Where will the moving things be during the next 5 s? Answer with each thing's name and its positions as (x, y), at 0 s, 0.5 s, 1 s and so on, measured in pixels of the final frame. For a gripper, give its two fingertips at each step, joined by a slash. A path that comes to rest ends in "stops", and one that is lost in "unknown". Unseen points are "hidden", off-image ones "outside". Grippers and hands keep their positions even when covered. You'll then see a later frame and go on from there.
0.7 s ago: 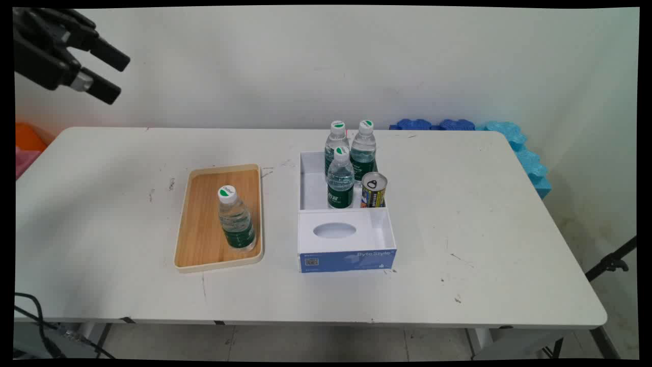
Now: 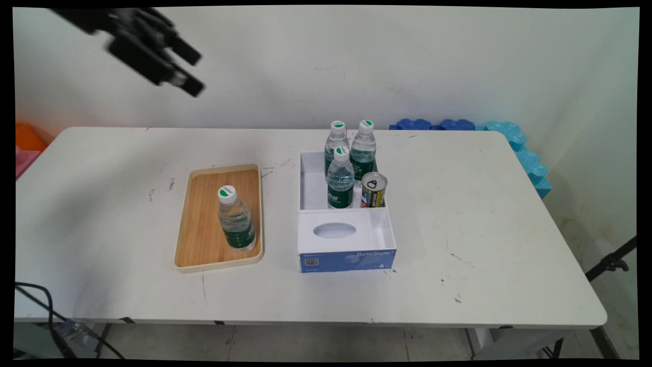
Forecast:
water bottle with green label: (340, 180) (340, 180) (340, 180) (341, 180) (342, 180) (344, 180) (344, 178) (343, 172) (333, 155) (307, 131) (264, 133)
robot gripper: (200, 91)/(198, 59) (246, 119)/(241, 92) (291, 147)/(285, 125) (326, 168)/(319, 149) (337, 176)/(333, 158) (349, 185)/(348, 166) (354, 187)/(353, 169) (351, 180)/(349, 167) (342, 162)/(341, 148) (316, 141)/(316, 126) (269, 144)/(272, 128)

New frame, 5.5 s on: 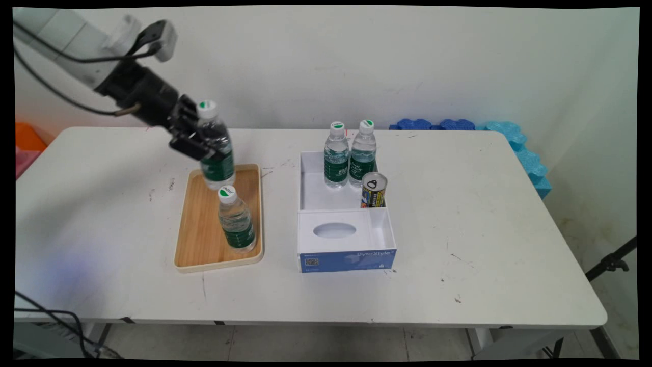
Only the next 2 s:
water bottle with green label: (215, 147) (192, 176) (191, 199) (199, 210) (201, 215)
robot gripper: (216, 157)/(223, 141) (193, 188)/(202, 171) (192, 211)/(202, 194) (201, 223)/(209, 205) (203, 227)/(212, 209)

